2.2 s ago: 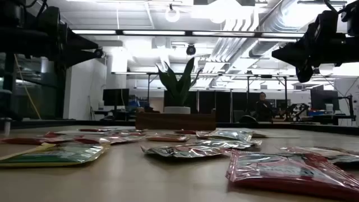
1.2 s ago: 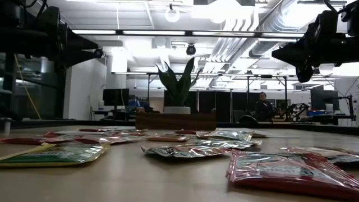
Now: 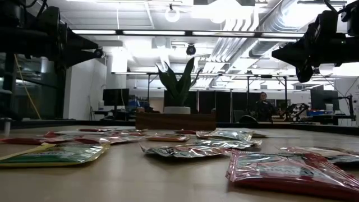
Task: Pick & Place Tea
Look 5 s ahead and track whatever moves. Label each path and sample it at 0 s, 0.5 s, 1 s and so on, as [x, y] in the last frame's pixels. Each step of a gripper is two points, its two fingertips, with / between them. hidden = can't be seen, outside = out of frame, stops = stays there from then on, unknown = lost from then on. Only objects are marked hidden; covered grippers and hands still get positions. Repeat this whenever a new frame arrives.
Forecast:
robot's left gripper: [97, 57]/[98, 49] [97, 57]/[98, 49] [97, 57]/[98, 49] [97, 57]/[98, 48] [98, 53]/[97, 44] [90, 46]/[90, 40] [109, 59]/[113, 54] [104, 96]/[107, 90] [91, 114]/[98, 114] [94, 124]/[104, 124] [96, 128]/[107, 128]

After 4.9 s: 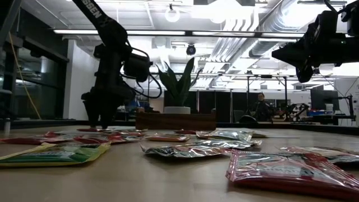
red tea packet: [93, 130] [92, 130] [91, 129] [89, 128] [90, 125] [106, 116] [132, 109] [143, 107] [154, 104] [153, 109] [153, 110]
robot's left gripper: [95, 127]/[106, 128] [90, 133]/[102, 134] [90, 134]/[97, 135] [89, 134]/[91, 135] [91, 129]/[91, 129] [116, 111]/[116, 111] [140, 98]/[140, 98] [156, 80]/[156, 80] [159, 95]/[159, 95] [157, 102]/[157, 102] [157, 104]/[158, 105]

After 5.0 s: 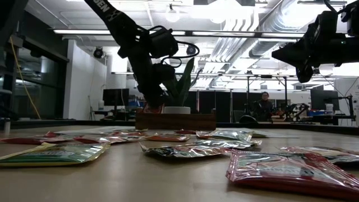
robot's left gripper: [157, 104]/[158, 105] [153, 101]/[157, 107] [150, 91]/[154, 98] [119, 83]/[120, 81] [77, 103]/[78, 98] [48, 121]/[45, 116] [50, 134]/[48, 129] [45, 140]/[44, 135] [41, 141]/[41, 135] [38, 140]/[37, 132] [40, 140]/[40, 134]

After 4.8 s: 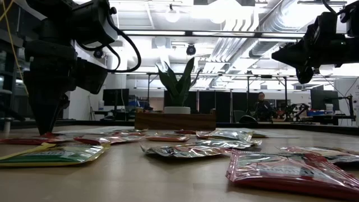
red tea packet: [37, 140] [40, 138] [42, 137] [45, 135] [72, 119] [115, 90] [132, 89] [141, 97] [151, 104] [153, 104] [151, 109]
robot's left gripper: [40, 140]/[39, 132] [42, 140]/[42, 137] [43, 139]/[43, 139] [47, 128]/[47, 128] [59, 103]/[59, 103] [106, 72]/[106, 72] [143, 73]/[143, 73] [147, 92]/[147, 92] [143, 94]/[143, 94] [145, 94]/[145, 94] [143, 100]/[143, 100]

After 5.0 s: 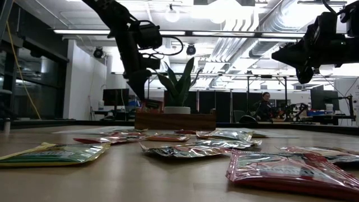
red tea packet: [151, 109] [148, 117] hidden hidden hidden hidden hidden hidden hidden hidden hidden
robot's left gripper: [143, 100]/[143, 100] [142, 99]/[143, 101] [136, 87]/[140, 87] [129, 83]/[136, 76] [97, 98]/[106, 89] [96, 111]/[106, 99] [103, 131]/[113, 121] [111, 137]/[123, 127] [114, 140]/[125, 129] [113, 140]/[123, 130] [112, 139]/[112, 138]

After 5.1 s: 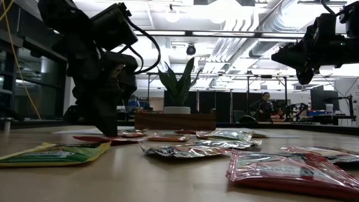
red tea packet: [108, 140] [113, 133] [121, 118] [134, 99] [150, 90] [150, 93] [153, 102] [154, 108] [153, 112] hidden hidden
robot's left gripper: [112, 139]/[112, 139] [115, 130]/[115, 130] [120, 98]/[120, 98] [127, 84]/[127, 84] [143, 76]/[143, 76] [145, 78]/[145, 78] [151, 91]/[151, 91] [152, 100]/[152, 100] [147, 103]/[147, 102] [149, 103]/[152, 101] [141, 86]/[146, 84]

